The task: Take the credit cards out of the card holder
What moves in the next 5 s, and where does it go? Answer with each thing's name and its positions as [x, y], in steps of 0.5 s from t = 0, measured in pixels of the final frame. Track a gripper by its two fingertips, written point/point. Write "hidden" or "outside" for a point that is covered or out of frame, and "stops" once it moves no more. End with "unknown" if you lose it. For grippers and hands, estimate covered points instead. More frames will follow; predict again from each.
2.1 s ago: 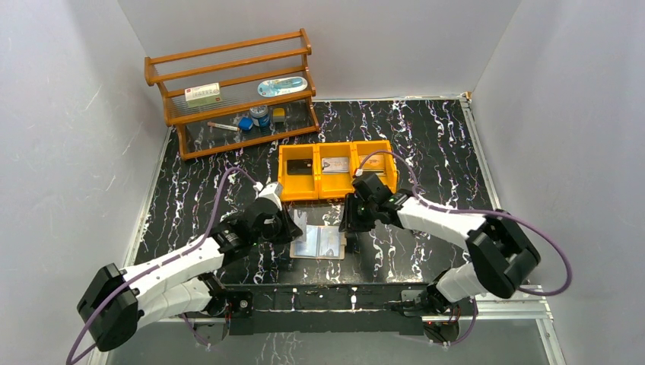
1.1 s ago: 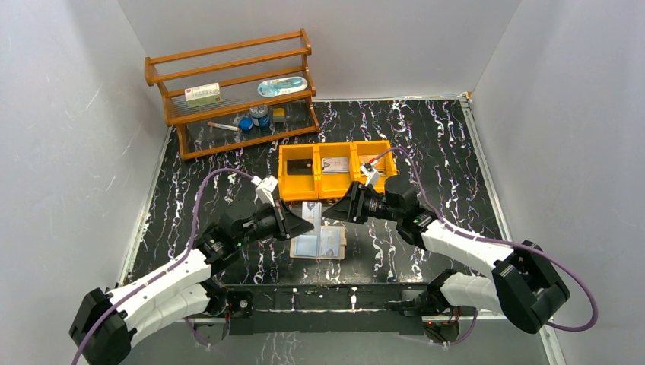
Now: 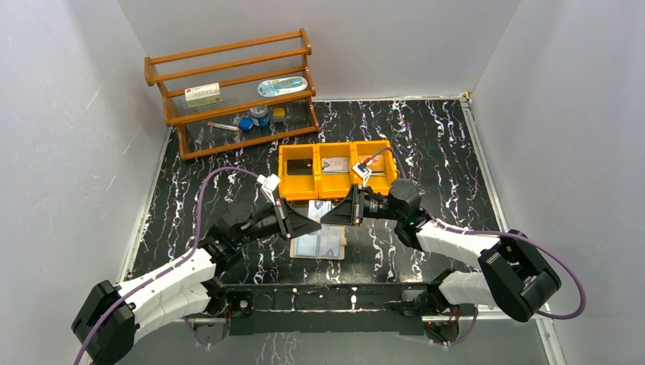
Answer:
pale printed credit card: [319, 215] [320, 214] [338, 194] [338, 176] [334, 168] hidden hidden hidden hidden [333, 165] [333, 165]
robot's left gripper: [321, 225]/[321, 225] [311, 227]/[317, 227] [282, 230]/[300, 229] [258, 231]/[284, 227] [253, 233]/[280, 229] [251, 231]/[278, 227] [251, 230]/[278, 226] [250, 230]/[277, 225] [252, 231]/[278, 227] [255, 233]/[282, 230] [275, 232]/[299, 231]
robot's right gripper: [320, 219]/[320, 219] [322, 217]/[322, 217] [341, 195]/[341, 195] [346, 170]/[346, 170] [340, 162]/[340, 162] [338, 158]/[338, 158] [335, 163]/[336, 159] [333, 166]/[336, 158] [332, 168]/[339, 156] [327, 158]/[341, 149] [337, 234]/[346, 235]

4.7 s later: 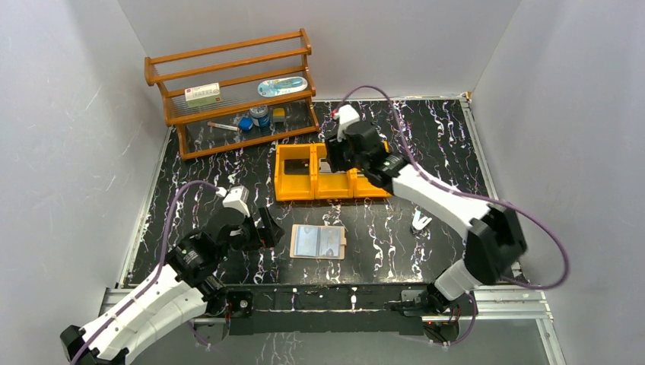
robot's left gripper: [257, 233]/[284, 230] [278, 234]/[301, 232] [286, 241]/[307, 240] [292, 244]/[306, 244] [292, 247]/[306, 246] [291, 247]/[304, 246] [283, 244]/[297, 241] [276, 244]/[289, 241] [276, 243]/[291, 241] [285, 240]/[299, 238] [292, 243]/[303, 242]
robot's right gripper: [327, 159]/[340, 153] [334, 237]/[344, 238] [332, 243]/[341, 245] [331, 245]/[335, 245] [321, 241]/[330, 242] [314, 240]/[325, 238] [305, 244]/[316, 242] [310, 243]/[321, 241] [332, 231]/[343, 232] [312, 238]/[319, 240] [315, 242]/[320, 244]

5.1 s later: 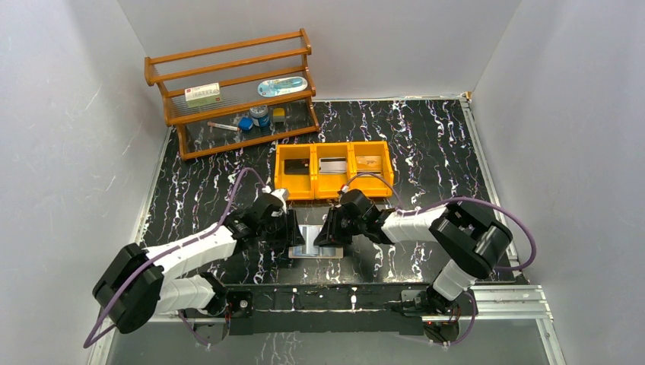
robot's left gripper: [292, 243]/[303, 242] [296, 246]/[301, 246] [296, 246]/[301, 246] [295, 246]/[301, 246] [302, 240]/[309, 239] [303, 242]/[309, 242] [303, 243]/[308, 242] [302, 243]/[307, 243] [301, 234]/[310, 234] [310, 240]/[318, 240] [308, 242]/[315, 241]

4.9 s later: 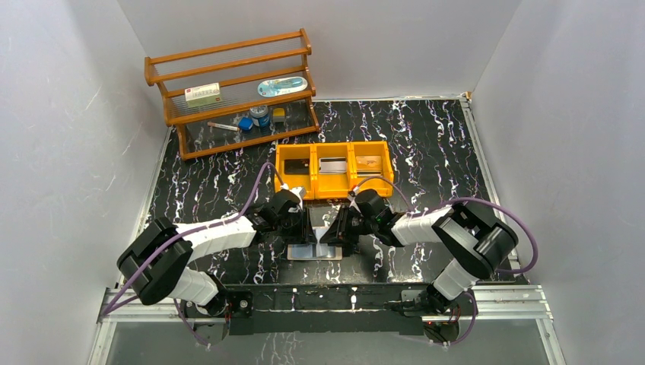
pale credit card with dark stripe: [321, 241] [325, 240] [326, 241] [331, 238] [335, 228] [337, 222] hidden hidden hidden hidden hidden
robot's left gripper: [308, 242]/[315, 241] [308, 242]/[314, 241] [308, 242]/[314, 241] [307, 242]/[313, 242] [296, 238]/[309, 238] [264, 224]/[292, 221] [235, 216]/[267, 212] [228, 221]/[260, 216] stops
robot's right gripper: [320, 240]/[323, 242] [326, 239]/[326, 239] [324, 242]/[327, 244] [329, 239]/[329, 239] [335, 228]/[335, 228] [338, 208]/[338, 208] [338, 173]/[338, 173] [338, 165]/[338, 165] [337, 161]/[337, 161] [336, 162]/[336, 162] [336, 167]/[337, 160]

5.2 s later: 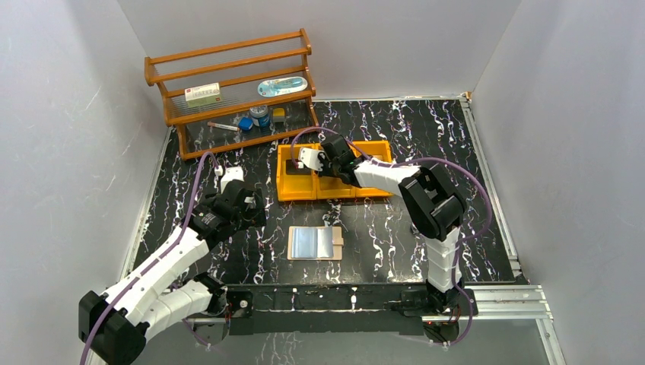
tan card holder with clear sleeves: [314, 243] [314, 243] [314, 243] [314, 243] [314, 243] [314, 243] [314, 243] [315, 245] [327, 249] stops
robot's left gripper: [226, 219]/[258, 215] [226, 219]/[258, 215] [221, 218]/[253, 212] [212, 219]/[244, 210] [212, 220]/[244, 210] [212, 220]/[244, 210] [214, 220]/[247, 212] [244, 218]/[272, 212] [265, 221]/[290, 217] [266, 224]/[291, 220] [249, 227]/[277, 219]
robot's right gripper: [336, 167]/[338, 160] [321, 159]/[335, 145] [299, 227]/[321, 222] [293, 241]/[315, 236] [294, 243]/[314, 239] [298, 242]/[309, 240] [304, 241]/[306, 241] [315, 239]/[317, 239] [336, 241]/[340, 242] [350, 235]/[358, 237] [310, 240]/[327, 239]

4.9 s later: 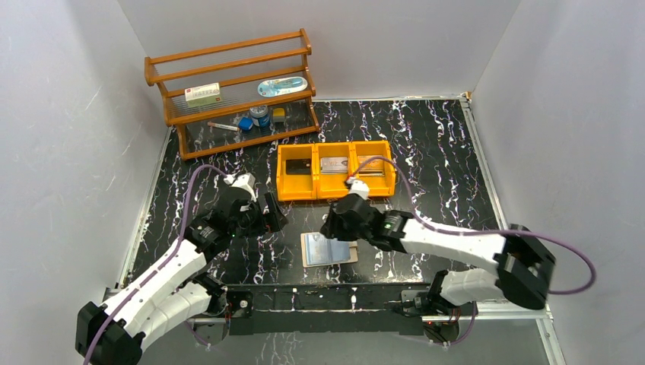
robot's left gripper: [261, 226]/[286, 220] [237, 228]/[265, 218] [233, 229]/[262, 218] [233, 230]/[262, 219] [271, 228]/[294, 221] [292, 231]/[307, 224] [303, 238]/[314, 234] [309, 240]/[313, 238] [315, 239]/[320, 238] [332, 242]/[341, 240] [310, 234]/[323, 232]
robot's right gripper: [322, 230]/[334, 231] [306, 245]/[327, 241] [311, 249]/[327, 246] [311, 248]/[327, 247] [312, 246]/[327, 247] [312, 245]/[325, 247] [311, 245]/[325, 247] [310, 245]/[326, 247] [318, 236]/[338, 238] [340, 227]/[359, 231] [337, 239]/[347, 241]

